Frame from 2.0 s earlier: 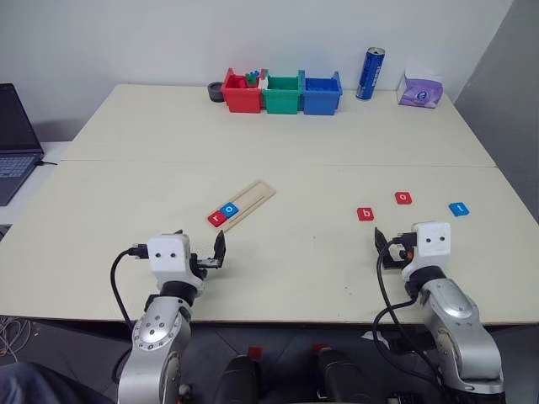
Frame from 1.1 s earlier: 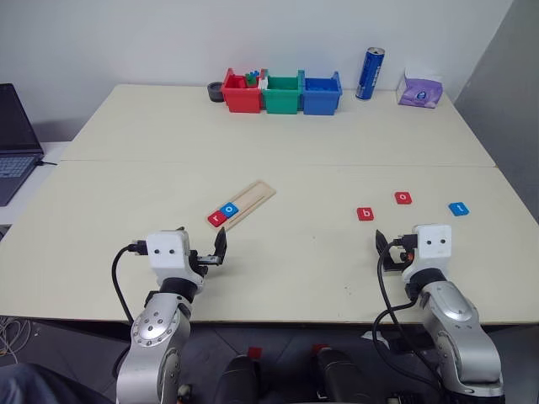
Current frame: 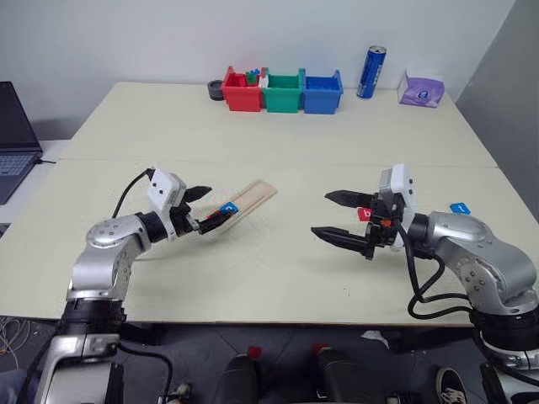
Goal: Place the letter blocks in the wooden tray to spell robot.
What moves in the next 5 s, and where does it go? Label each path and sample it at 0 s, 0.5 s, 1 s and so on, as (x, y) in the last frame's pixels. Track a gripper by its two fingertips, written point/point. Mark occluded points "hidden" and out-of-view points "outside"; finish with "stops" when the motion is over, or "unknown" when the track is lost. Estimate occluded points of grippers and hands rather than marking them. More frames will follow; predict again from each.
wooden tray: (242, 206) (242, 206) (242, 206) (249, 212) (269, 228) (288, 243) (289, 249) stops
red letter r block: (216, 218) (216, 218) (216, 218) (223, 222) (240, 231) (257, 240) (257, 244) stops
blue letter o block: (229, 210) (229, 210) (229, 210) (237, 215) (256, 227) (275, 239) (275, 244) stops
left gripper: (212, 188)/(233, 210) (213, 195)/(234, 216) (214, 202)/(235, 222) (223, 209)/(241, 229) (245, 219)/(254, 243) (266, 228)/(267, 257) (268, 232)/(267, 263) (270, 232)/(269, 265) (275, 223)/(280, 258) (277, 215)/(288, 251) (274, 215)/(286, 249)
right gripper: (311, 229)/(324, 195) (310, 230)/(324, 197) (309, 230)/(323, 198) (311, 234)/(325, 200) (320, 243)/(332, 205) (329, 252)/(339, 210) (328, 253)/(338, 211) (329, 249)/(343, 211) (342, 228)/(371, 207) (347, 214)/(386, 207) (348, 218)/(387, 215)

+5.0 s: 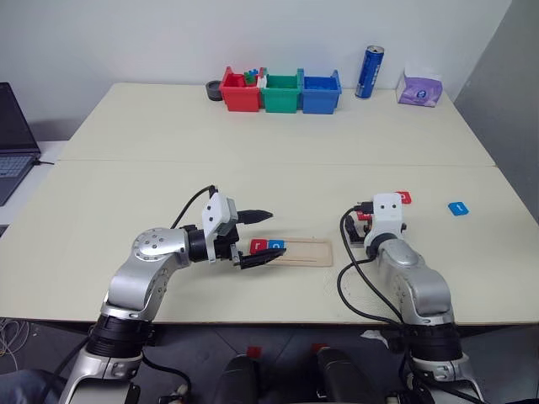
red letter b block: (365, 214) (366, 215) (372, 235) (372, 261) (372, 263) (372, 263) (372, 263) (372, 263) (371, 263) (320, 238) (302, 241)
left gripper: (274, 215)/(286, 249) (274, 216)/(287, 251) (276, 221)/(289, 257) (281, 228)/(293, 267) (284, 227)/(295, 267) (289, 231)/(297, 271) (289, 239)/(292, 283) (294, 247)/(292, 295) (292, 247)/(290, 295) (253, 233)/(255, 275) (238, 231)/(243, 272)
right gripper: (348, 218)/(387, 215) (355, 220)/(381, 218) (365, 240)/(384, 237) (363, 263)/(385, 259) (358, 256)/(389, 243) (363, 261)/(376, 229) (362, 279)/(365, 243) (365, 278)/(368, 243) (361, 271)/(362, 255) (309, 245)/(312, 228) (291, 247)/(296, 231)

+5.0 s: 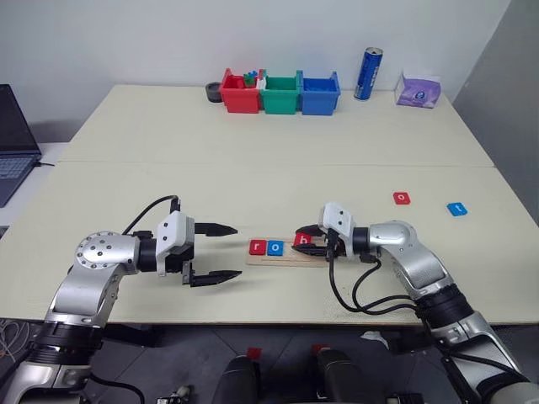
red letter b block: (302, 241) (296, 243) (292, 245) stops
red letter o block: (403, 198) (403, 198) (403, 198) (403, 198) (403, 198) (403, 198) (403, 198) (403, 198) (403, 198) (403, 198) (398, 213)
left gripper: (238, 231)/(243, 272) (239, 229)/(244, 270) (239, 227)/(244, 268) (238, 226)/(243, 268) (238, 227)/(243, 268) (238, 228)/(244, 269) (239, 229)/(244, 270) (245, 223)/(251, 264) (285, 193)/(298, 232) (317, 185)/(334, 222) (313, 198)/(329, 235)
right gripper: (291, 247)/(296, 231) (287, 250)/(289, 234) (283, 254)/(285, 235) (280, 264)/(286, 231) (287, 264)/(290, 245) (283, 262)/(284, 256) (282, 255)/(283, 252) (312, 239)/(315, 226) (361, 210)/(389, 198) (383, 200)/(418, 195) (384, 214)/(413, 212)

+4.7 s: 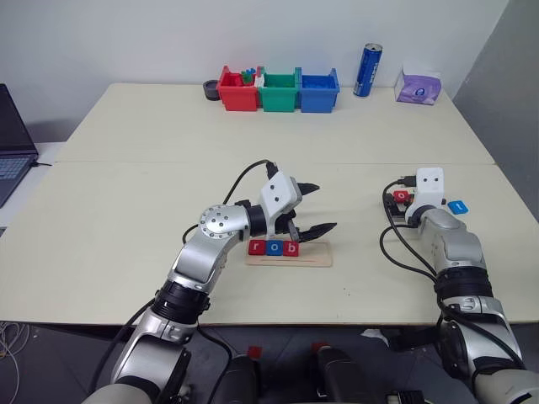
red letter o block: (403, 198) (395, 223) (382, 245) (371, 257) (372, 258) (372, 258) (362, 249) (344, 235) (310, 241) (312, 245) (309, 247)
left gripper: (320, 187)/(338, 223) (309, 205)/(322, 243) (302, 217)/(313, 257) (300, 221)/(311, 262) (302, 223)/(311, 265) (306, 225)/(312, 269) (296, 222)/(302, 265) (280, 215)/(285, 258) (252, 222)/(257, 264) stops
right gripper: (385, 198)/(420, 195) (384, 225)/(409, 223) (373, 248)/(396, 245) (359, 244)/(389, 235) (361, 237)/(386, 214) (363, 267)/(372, 236) (353, 263)/(358, 235) (339, 244)/(342, 226) (305, 250)/(307, 232) (306, 253)/(308, 236) (303, 255)/(306, 238)

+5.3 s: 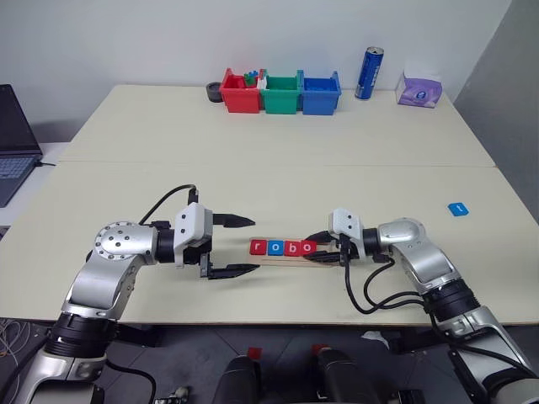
blue letter t block: (458, 209) (458, 209) (458, 209) hidden hidden (458, 208) (430, 214) (384, 235) (368, 254) stops
left gripper: (255, 223)/(260, 266) (255, 223)/(260, 266) (257, 221)/(262, 263) (298, 205)/(309, 247) (341, 194)/(357, 234) (367, 188)/(385, 227) (347, 200)/(361, 240) (313, 220)/(322, 262) (302, 230)/(311, 272) (304, 230)/(312, 274) (308, 234)/(312, 279)
right gripper: (302, 256)/(305, 239) (302, 264)/(305, 232) (323, 243)/(326, 210) (372, 223)/(389, 201) (413, 214)/(442, 204) (440, 208)/(472, 206) (423, 217)/(440, 214) (375, 238)/(396, 235) (359, 248)/(389, 243) (371, 221)/(401, 208) (364, 268)/(368, 233)

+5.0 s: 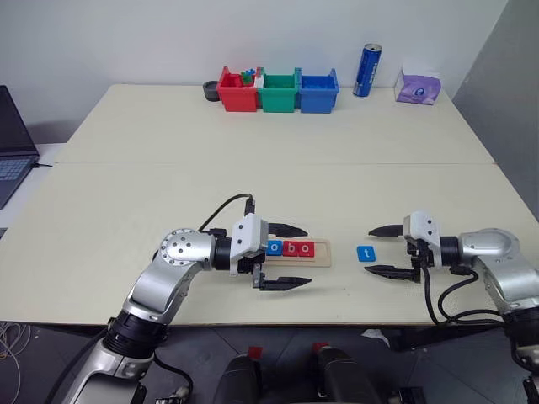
blue letter t block: (368, 254) (368, 254) (365, 252) (333, 244) (328, 249) stops
left gripper: (308, 234)/(312, 279) (309, 229)/(313, 276) (307, 228)/(311, 274) (269, 215)/(274, 257) (268, 219)/(273, 262) stops
right gripper: (364, 268)/(368, 233) (361, 272)/(364, 239) (360, 261)/(363, 243) (328, 254)/(331, 235) (324, 258)/(326, 240) (323, 258)/(324, 240) (322, 259)/(323, 239) (325, 260)/(326, 232) (332, 252)/(333, 229) (337, 241)/(337, 237) (332, 241)/(332, 237)

